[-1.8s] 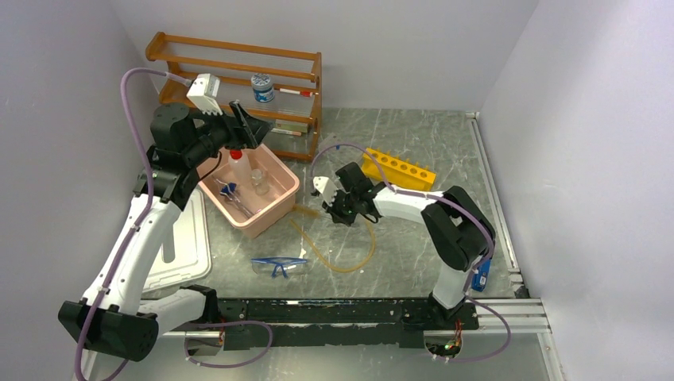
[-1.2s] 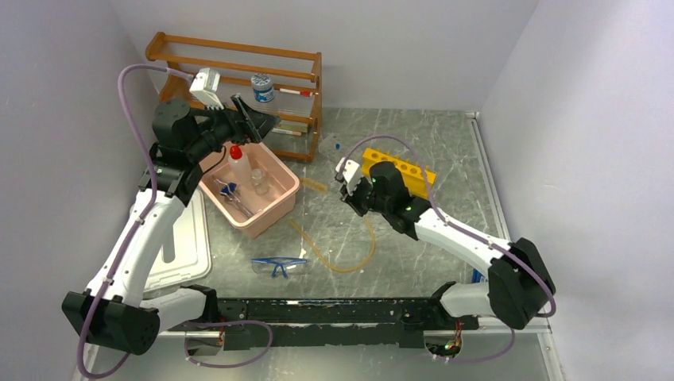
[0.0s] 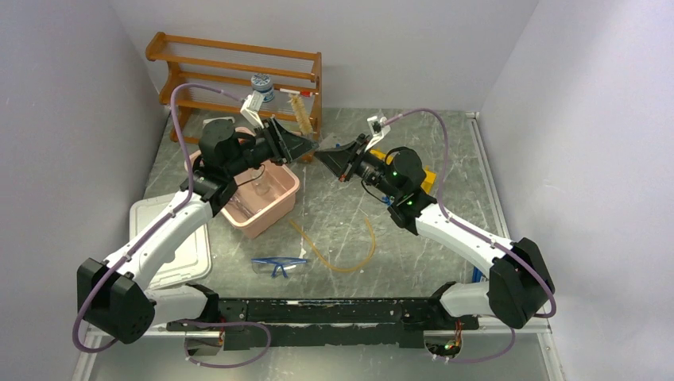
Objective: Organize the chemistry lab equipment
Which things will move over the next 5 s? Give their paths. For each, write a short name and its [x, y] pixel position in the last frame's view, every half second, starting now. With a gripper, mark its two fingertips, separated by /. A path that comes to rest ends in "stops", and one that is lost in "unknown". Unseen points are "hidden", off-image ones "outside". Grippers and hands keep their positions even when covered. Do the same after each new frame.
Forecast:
tan test tube brush: [305, 125] [303, 125] [261, 118] hidden [231, 203] stops
wire test tube clamp: [354, 218] [354, 218] [354, 218] [354, 218] [354, 218] [354, 218] [354, 218] [354, 218] [354, 218] [352, 214] [341, 187]
robot's left gripper: [311, 144]/[318, 144] [319, 144]/[319, 144] [275, 135]/[275, 135] [234, 173]/[234, 172] [241, 204]/[241, 204] [238, 207]/[244, 202] [230, 172]/[239, 165] [260, 146]/[274, 141] [293, 145]/[304, 147] [298, 141]/[309, 144] [295, 139]/[309, 142]
robot's right gripper: [316, 152]/[316, 152] [313, 154]/[313, 153] [318, 153]/[328, 146] [320, 157]/[331, 151] [321, 160]/[334, 154] [326, 158]/[339, 153] [339, 177]/[355, 173] [343, 196]/[356, 193] [348, 206]/[356, 203] [345, 201]/[345, 201] [340, 184]/[340, 184]

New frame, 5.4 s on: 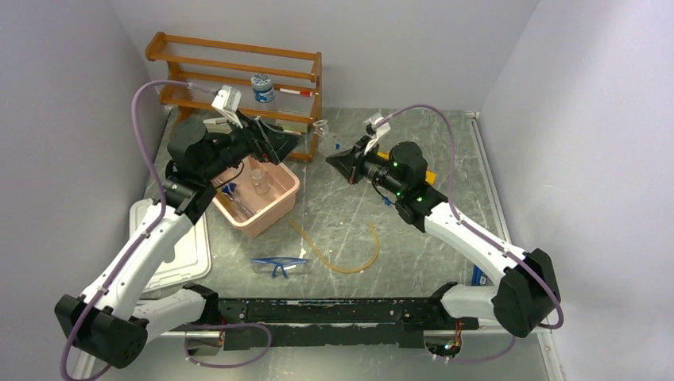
wire test tube clamp: [324, 146] [309, 148] [304, 148] hidden hidden [237, 203] stops
robot's left gripper: [283, 128]/[302, 136] [301, 138]/[310, 144] [313, 148]/[314, 148] [274, 150]/[275, 149] [226, 175]/[226, 175] [235, 195]/[235, 195] [235, 199]/[238, 198] [232, 191]/[239, 187] [241, 155]/[253, 152] [241, 154]/[256, 157] [239, 158]/[254, 161]
robot's right gripper: [329, 157]/[329, 157] [306, 154]/[306, 154] [304, 159]/[305, 159] [312, 162]/[324, 155] [325, 161]/[339, 161] [335, 171]/[350, 171] [346, 181]/[363, 181] [353, 190]/[369, 190] [315, 227]/[328, 217] [297, 261]/[301, 247] [298, 266]/[298, 260]

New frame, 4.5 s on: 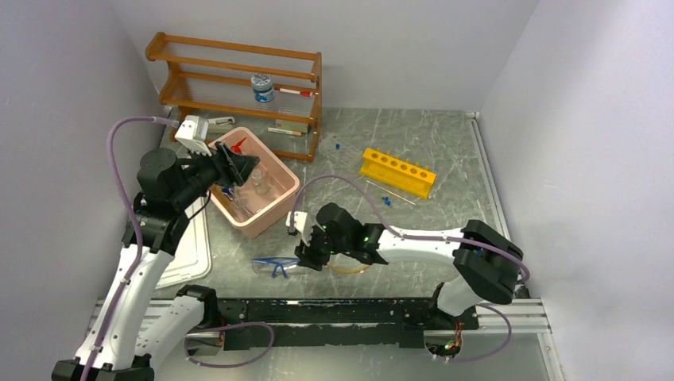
blue safety glasses: [280, 265] [280, 264] [285, 259] [296, 253] [310, 231] [277, 187] [227, 176] [221, 186] [227, 193] [235, 198] [237, 200]
robot's left gripper: [241, 154]/[256, 157] [238, 159]/[254, 162] [234, 165]/[250, 167] [233, 167]/[249, 168] [244, 166]/[261, 163] [196, 143]/[217, 133] [99, 140]/[121, 122] [136, 147]/[160, 131] [158, 150]/[182, 137] [167, 150]/[190, 138] [171, 151]/[194, 140]
robot's right gripper: [297, 264]/[300, 250] [298, 265]/[298, 260] [297, 265]/[297, 262] [302, 258]/[302, 257] [321, 235]/[322, 234] [295, 190]/[295, 189] [237, 179]/[237, 178] [226, 182]/[227, 182] [234, 189]/[234, 188] [243, 198]/[249, 192] [234, 187]/[241, 182]

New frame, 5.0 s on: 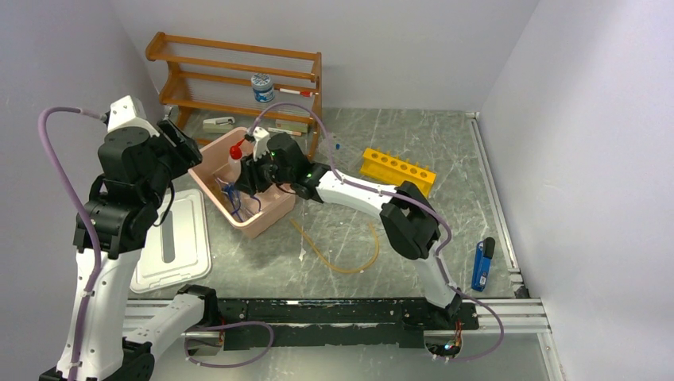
amber rubber tubing: [340, 253] [340, 253] [340, 253] [340, 253] [340, 252] [340, 249] [339, 203] [342, 181] [348, 177] [330, 186] [283, 167]
robot's left gripper: [172, 151]/[195, 140] [199, 163]/[228, 154] [229, 151]/[255, 154] [237, 150]/[261, 156] [238, 151]/[262, 157] [252, 152]/[272, 159] [293, 173]/[308, 184] [336, 185]/[347, 200] [357, 191]/[358, 192] [344, 176]/[344, 176] [298, 138]/[298, 139]
robot's right gripper: [234, 187]/[241, 182] [270, 155]/[281, 151] [357, 191]/[370, 192] [375, 239]/[383, 239] [377, 243]/[380, 243] [379, 233]/[379, 233] [364, 172]/[364, 172] [352, 153]/[352, 153] [354, 145]/[354, 145] [348, 144]/[369, 149] [349, 140]/[369, 145]

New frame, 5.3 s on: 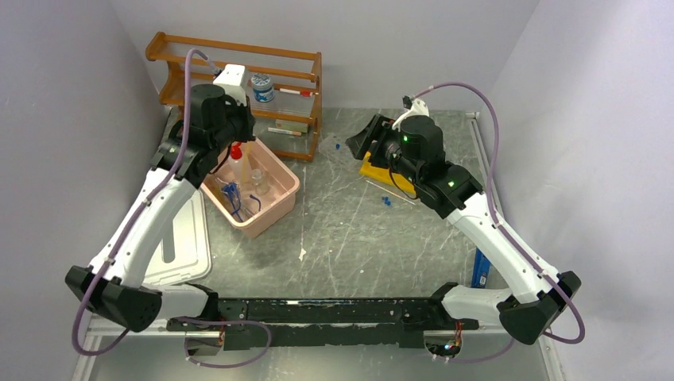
amber rubber tubing: [242, 160] [239, 179] [234, 191] [227, 190] [222, 189] stops
robot's left gripper: [255, 119]/[255, 119] [250, 139]/[250, 140] [256, 176]/[256, 176] [254, 184]/[256, 183] [247, 172]/[261, 168] [228, 168]/[246, 164] [215, 162]/[228, 160] [211, 171]/[213, 171] [208, 178]/[208, 178] [204, 170]/[215, 167] [207, 147]/[223, 144]
robot's right gripper: [349, 140]/[368, 145] [345, 142]/[364, 147] [343, 146]/[361, 151] [342, 146]/[360, 152] [337, 148]/[355, 153] [334, 151]/[352, 156] [333, 152]/[351, 157] [335, 156]/[352, 161] [336, 158]/[353, 162] [335, 157]/[353, 162] [346, 158]/[367, 162]

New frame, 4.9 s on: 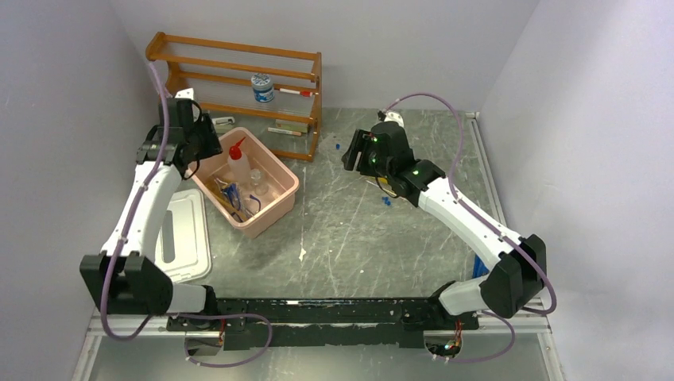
thin metal spatula: [391, 193] hidden hidden hidden [390, 195] [390, 195] [376, 192] [372, 190] [370, 189] [363, 190] [363, 192]
robot's left gripper: [204, 149]/[219, 146] [267, 157]/[282, 168] [292, 163]/[305, 177] [297, 158]/[311, 171] [299, 159]/[313, 171] [299, 159]/[312, 171] [300, 167]/[314, 177] [311, 173]/[325, 180] [336, 195]/[352, 200] [356, 201]/[365, 204] [362, 205]/[365, 207]
robot's right gripper: [344, 158]/[364, 162] [373, 182]/[392, 183] [377, 184]/[387, 180] [370, 188]/[377, 181] [368, 188]/[371, 184] [364, 185]/[366, 182] [370, 187]/[373, 184] [370, 169]/[373, 166] [361, 168]/[364, 167] [357, 167]/[361, 167] [355, 168]/[367, 170]

